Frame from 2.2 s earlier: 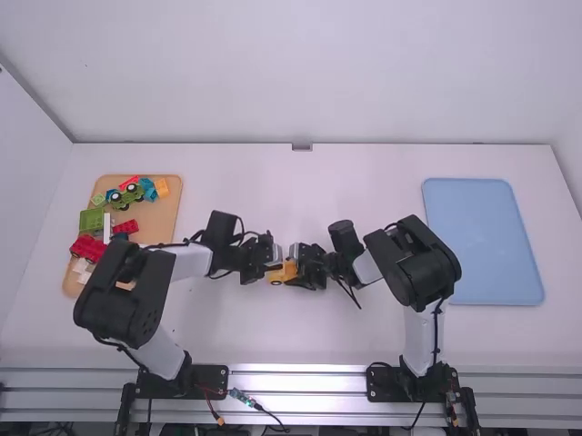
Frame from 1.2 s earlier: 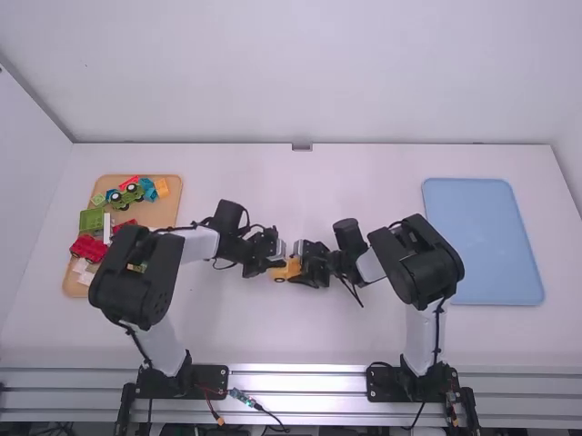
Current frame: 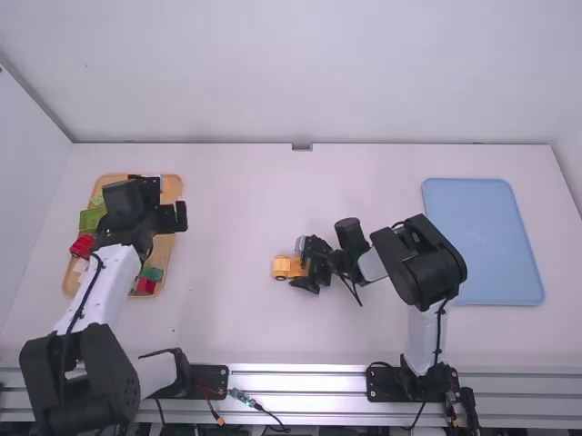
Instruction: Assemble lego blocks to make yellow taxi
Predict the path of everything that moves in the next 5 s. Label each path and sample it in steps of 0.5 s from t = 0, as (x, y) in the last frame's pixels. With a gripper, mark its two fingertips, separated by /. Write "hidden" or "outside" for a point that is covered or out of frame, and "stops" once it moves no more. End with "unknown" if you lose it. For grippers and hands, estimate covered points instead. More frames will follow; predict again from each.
blue lego block: hidden hidden (107, 266) (107, 266) (107, 266) (107, 268) (109, 271) (111, 273) (115, 273) stops
robot's left gripper: (145, 210)/(183, 208) (109, 249)/(149, 238) (99, 262)/(129, 250) (105, 253)/(124, 250) (114, 259)/(127, 258) (111, 263)/(124, 261) (114, 267)/(126, 266) (119, 266)/(131, 265) (123, 264)/(135, 263) (127, 264)/(137, 262) (116, 267)/(126, 265)
robot's right gripper: (291, 281)/(297, 250) (306, 259)/(319, 227) (313, 237)/(327, 201) (321, 232)/(336, 197) stops

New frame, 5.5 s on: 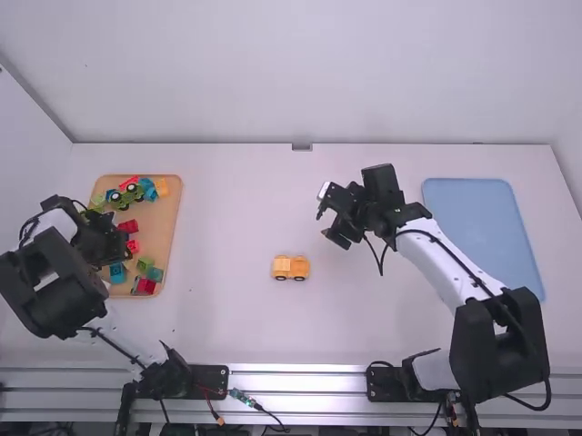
robot's left gripper: (122, 259)/(132, 256) (124, 255)/(133, 252) (114, 263)/(147, 248) (116, 269)/(145, 247) (115, 260)/(138, 242) (117, 266)/(136, 251) (125, 264)/(140, 252) (127, 263)/(140, 252) (127, 267)/(141, 255) stops

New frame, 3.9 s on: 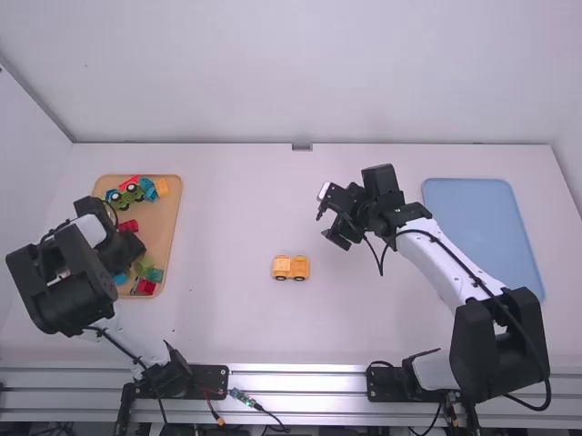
yellow lego block: (136, 267) (136, 267) (136, 268) (136, 268) (127, 253) (156, 241) (212, 230) hidden hidden hidden hidden
robot's left gripper: (127, 267)/(141, 255) (126, 266)/(141, 255) (129, 265)/(139, 257) (131, 264)/(137, 259) (129, 263)/(135, 258) (132, 214)/(139, 211) (212, 211)/(219, 215) (251, 227)/(254, 234) (271, 234)/(273, 242) (272, 231)/(274, 239) (274, 231)/(276, 238)
robot's right gripper: (324, 232)/(339, 198) (324, 233)/(340, 199) (324, 233)/(340, 199) (324, 233)/(340, 199) (323, 231)/(339, 197) (314, 216)/(336, 186) (306, 214)/(328, 193) (290, 228)/(305, 210) (288, 233)/(299, 221) (278, 241)/(288, 230) (274, 241)/(283, 231)

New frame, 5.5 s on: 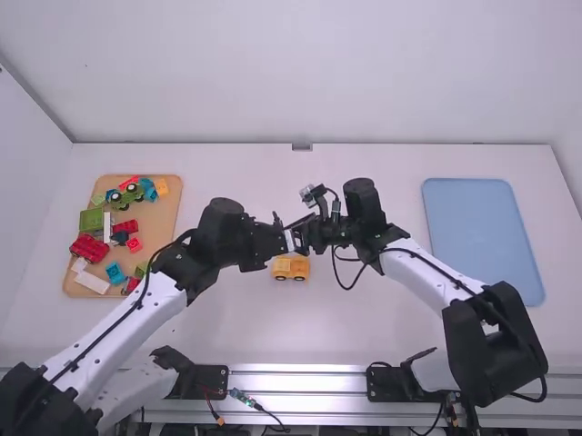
yellow lego block: hidden hidden hidden hidden hidden hidden (293, 232) (295, 236) (294, 238) (295, 234) (301, 220)
robot's left gripper: (278, 233)/(280, 241) (279, 232)/(281, 240) (278, 231)/(280, 239) (278, 230)/(281, 238) (278, 225)/(283, 239) (272, 213)/(285, 246) (263, 216)/(282, 256) (262, 206)/(277, 245) (268, 212)/(275, 252) (271, 213)/(276, 254) (271, 206)/(279, 248)
robot's right gripper: (275, 239)/(283, 231) (275, 238)/(284, 230) (272, 236)/(281, 230) (273, 235)/(280, 231) (274, 235)/(279, 231) (283, 231)/(288, 227) (295, 238)/(300, 233) (297, 242)/(300, 233) (297, 244)/(297, 232) (295, 241)/(295, 229) (298, 228)/(300, 219)

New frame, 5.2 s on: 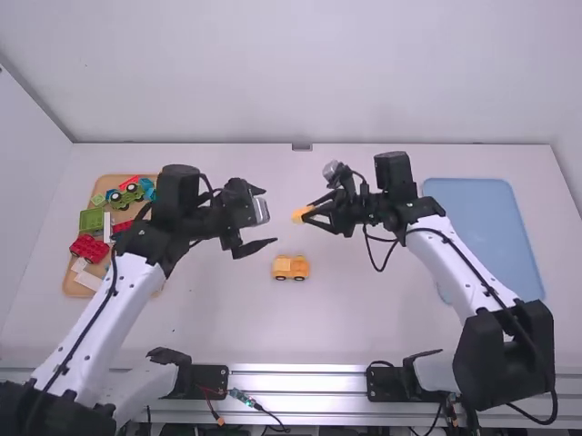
yellow lego block: (303, 214) (298, 212) (297, 202) (299, 191) (302, 187) (298, 186) (296, 188) stops
robot's left gripper: (265, 193)/(276, 238) (270, 198)/(283, 241) (278, 194)/(296, 233) (276, 186)/(299, 220) (276, 178)/(300, 201) (279, 181)/(298, 200) (282, 184)/(299, 197) (283, 186)/(297, 196) (285, 187)/(296, 195) (283, 186)/(293, 193) (284, 185)/(292, 191)
robot's right gripper: (303, 216)/(307, 209) (300, 210)/(304, 206) (300, 195)/(304, 194) (302, 189)/(307, 190) (305, 183)/(309, 185) (303, 182)/(308, 183) (299, 184)/(303, 185) (294, 187)/(299, 188) stops

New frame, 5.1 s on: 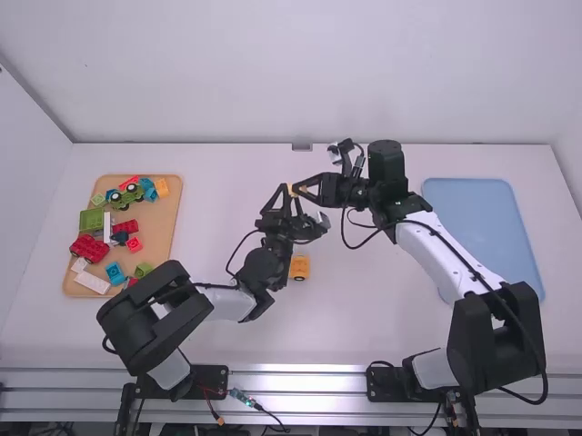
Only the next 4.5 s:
yellow lego block: (295, 190) (295, 189) (295, 188) (287, 186) (299, 185) hidden (325, 231) (336, 246) (345, 260) (346, 263)
robot's left gripper: (284, 185)/(292, 191) (284, 185)/(292, 191) (283, 184)/(292, 189) (275, 185)/(285, 189) (287, 184)/(294, 190) (302, 193)/(307, 205) (313, 215)/(315, 227) (334, 243)/(335, 253) (336, 259)/(337, 269) (339, 268)/(340, 278)
robot's right gripper: (294, 188)/(299, 188) (294, 187)/(299, 188) (290, 187)/(302, 188) (305, 174)/(322, 172) (374, 164)/(396, 169) (381, 187)/(407, 186) (382, 227)/(408, 199) (374, 256)/(405, 222) (382, 252)/(416, 221) (383, 246)/(417, 217)

